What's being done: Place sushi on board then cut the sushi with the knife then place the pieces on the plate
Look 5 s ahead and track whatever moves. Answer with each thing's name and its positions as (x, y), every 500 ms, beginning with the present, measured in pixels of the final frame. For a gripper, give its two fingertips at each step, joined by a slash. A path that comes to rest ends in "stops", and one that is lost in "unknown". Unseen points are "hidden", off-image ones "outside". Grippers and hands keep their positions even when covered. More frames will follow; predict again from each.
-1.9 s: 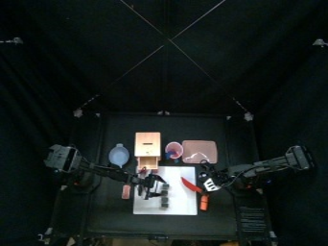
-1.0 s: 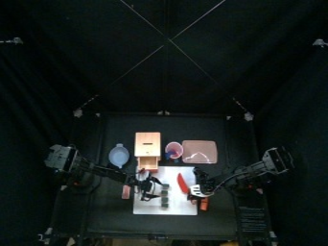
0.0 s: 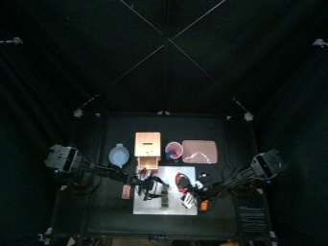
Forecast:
dark green sushi piece: (166, 187) (166, 187) (166, 187) (166, 187) (166, 186) (175, 180) (189, 164) (188, 154) stops
robot's left gripper: (163, 184)/(160, 197) (162, 181)/(160, 193) (157, 175)/(155, 187) (151, 173)/(149, 185) stops
robot's right gripper: (181, 201)/(186, 192) (178, 189)/(180, 179) (171, 189)/(171, 179) (166, 190)/(166, 180) (166, 190)/(166, 181) (169, 187)/(169, 181) (189, 168)/(192, 163) (187, 153)/(192, 151) (183, 155)/(191, 151) (182, 167)/(189, 160) (168, 193)/(169, 181)

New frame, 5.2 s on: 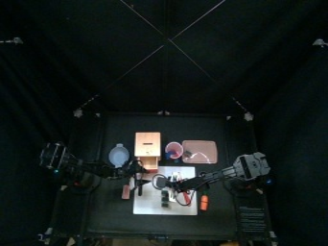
dark green sushi piece: (165, 193) (164, 193) (164, 193) (169, 186) (180, 170) (192, 154) stops
robot's right gripper: (165, 194)/(166, 183) (163, 196)/(164, 184) (163, 196)/(164, 185) (168, 190)/(169, 184) (193, 168)/(196, 163) (193, 154)/(197, 150) (190, 154)/(197, 147) (189, 163)/(194, 155) (170, 196)/(172, 185) (165, 203)/(166, 191) (165, 203)/(166, 192)

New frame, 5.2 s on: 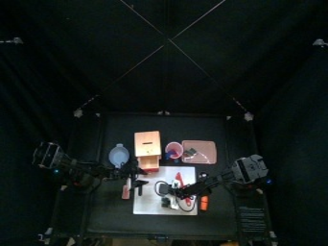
dark green sushi piece: (165, 200) (166, 198) (190, 173) (194, 163) (198, 153) (199, 149) stops
dark green sushi piece: (165, 205) (165, 205) (165, 205) (165, 205) (165, 205) (165, 205) (165, 205) (167, 203) (170, 200) (173, 197) (193, 176)
robot's right gripper: (164, 203)/(165, 192) (167, 198)/(168, 191) (192, 169)/(195, 164) (199, 153)/(203, 149) (196, 153)/(202, 147) (194, 156)/(200, 150) (176, 196)/(177, 185) (166, 213)/(166, 201) (165, 211)/(165, 201) (169, 202)/(170, 195) (195, 171)/(198, 165)

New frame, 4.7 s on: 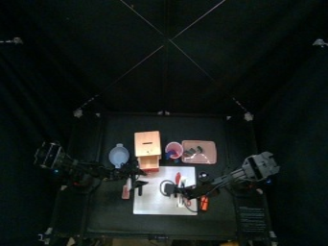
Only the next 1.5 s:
dark green sushi piece: (175, 196) (200, 167) (207, 153) (207, 149)
robot's right gripper: (179, 187)/(180, 180) (202, 164)/(206, 159) (205, 153)/(209, 149) (203, 151)/(210, 146)

